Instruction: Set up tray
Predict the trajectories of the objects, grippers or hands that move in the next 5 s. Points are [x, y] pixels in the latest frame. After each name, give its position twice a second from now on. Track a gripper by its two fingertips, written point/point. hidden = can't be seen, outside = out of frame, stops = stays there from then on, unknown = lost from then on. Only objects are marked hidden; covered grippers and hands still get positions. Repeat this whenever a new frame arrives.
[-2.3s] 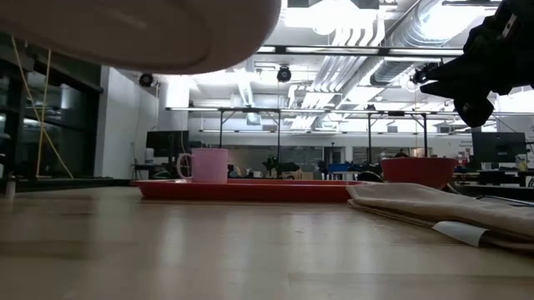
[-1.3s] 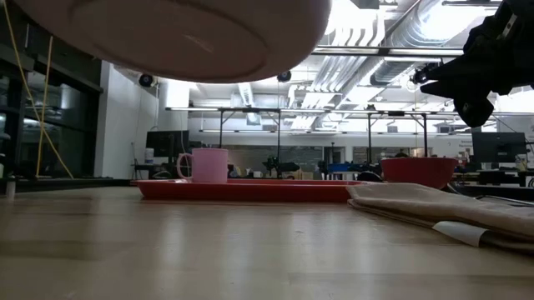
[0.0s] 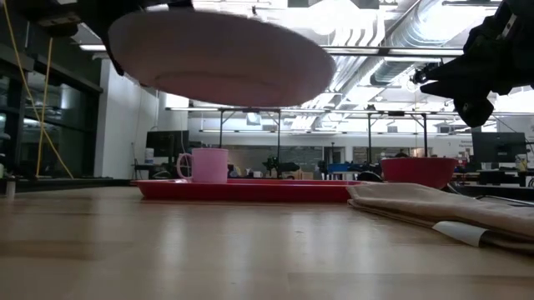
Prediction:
pale pink plate: [222, 58] [239, 78] [244, 97] [248, 100] [250, 103] [270, 125] [267, 147] [263, 147] [260, 148] [259, 153] [257, 165]
robot's left gripper: [128, 73]/[128, 73] [151, 87]/[151, 87] [167, 100]/[167, 100] [180, 104]/[180, 104] [181, 108]/[181, 108] [200, 131]/[200, 131] [197, 143]/[197, 143] [196, 144]/[196, 144] [195, 145]/[195, 145] [196, 150]/[196, 150] [193, 161]/[193, 161]

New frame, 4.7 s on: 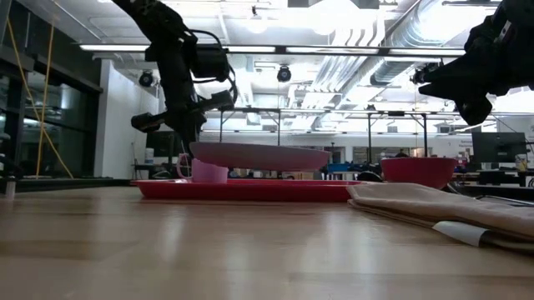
pale pink plate: [259, 157] [259, 169] [264, 178] [264, 177] [263, 177] [261, 178] [261, 178] [261, 178] [261, 178] [262, 179] [266, 181]
robot's left gripper: [195, 156]/[195, 156] [194, 164]/[194, 164] [200, 179]/[200, 179] [201, 178]/[201, 178] [201, 178]/[201, 178] [197, 179]/[199, 178] [199, 178]/[202, 178] [201, 178]/[203, 177] [201, 178]/[203, 177] [198, 179]/[206, 177] [192, 181]/[212, 175]

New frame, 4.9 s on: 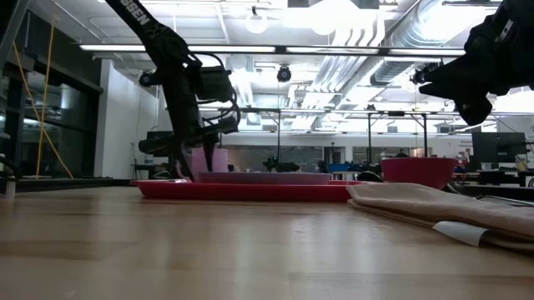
robot's left gripper: [193, 180]/[211, 175] [200, 172]/[220, 165] [175, 139]/[197, 135] [132, 99]/[155, 95] [123, 102]/[142, 100] [142, 123]/[160, 119] [130, 126]/[148, 119] [145, 119]/[159, 106] [161, 130]/[172, 114] [165, 132]/[175, 115] [166, 120]/[174, 102]
robot's right gripper: [423, 80]/[421, 88] [423, 80]/[421, 88] [423, 81]/[421, 88] [423, 81]/[421, 88] [418, 85]/[417, 91] [417, 65]/[419, 70] [426, 47]/[430, 51] [438, 25]/[442, 29] [429, 17]/[434, 18] [426, 11]/[431, 11] [413, 33]/[417, 34]

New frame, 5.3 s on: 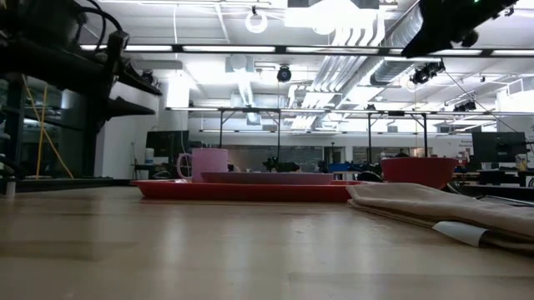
robot's left gripper: [154, 112]/[161, 94] [139, 112]/[146, 93] [138, 113]/[145, 95] [138, 113]/[145, 95] [138, 113]/[145, 95] [137, 114]/[145, 96] [136, 116]/[144, 98] [137, 116]/[144, 97] [137, 116]/[144, 97] [138, 113]/[145, 94] [139, 111]/[145, 92]
robot's right gripper: [399, 58]/[403, 59] [387, 87]/[390, 89] [394, 104]/[398, 106] [396, 115]/[400, 119] [399, 145]/[404, 147] [402, 149]/[408, 150] [405, 159]/[411, 159] [408, 165]/[414, 165] stops

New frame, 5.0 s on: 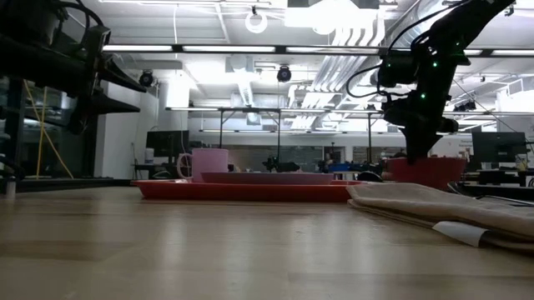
red bowl: [426, 174] [424, 170] [423, 166] [416, 158] [401, 145] [386, 133] [363, 114] [331, 100] [309, 91] [294, 87] [279, 95]
robot's left gripper: [139, 111]/[145, 92] [139, 111]/[145, 92] [139, 111]/[145, 92] [138, 112]/[145, 94] [133, 122]/[141, 104] [144, 100]/[147, 84] [143, 102]/[146, 86] [143, 102]/[145, 87] [142, 106]/[144, 91] stops
robot's right gripper: [411, 165]/[412, 165] [411, 165]/[411, 165] [410, 164]/[410, 164] [394, 138]/[394, 138] [381, 120]/[381, 120] [368, 113]/[368, 113] [349, 94]/[349, 94] [321, 77]/[321, 77] [297, 67]/[297, 67] [286, 61]/[286, 61] [273, 70]/[273, 70]

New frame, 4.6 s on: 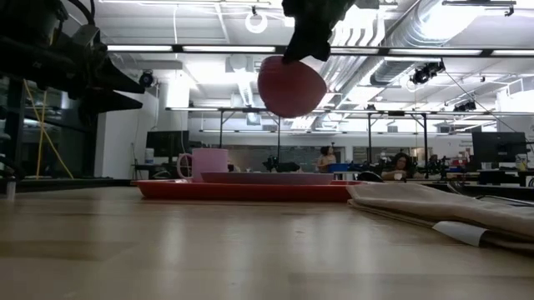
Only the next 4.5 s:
red bowl: [291, 87] [276, 97] [275, 106] [269, 119] [269, 125] [271, 144] [270, 149] [269, 154] stops
robot's right gripper: [284, 62]/[284, 62] [270, 72]/[270, 72] [269, 78]/[269, 78] [261, 92]/[261, 92] [264, 100]/[264, 100] [264, 120]/[264, 120] [263, 130]/[263, 130] [263, 133]/[263, 133] [263, 139]/[263, 139] [263, 139]/[263, 139]

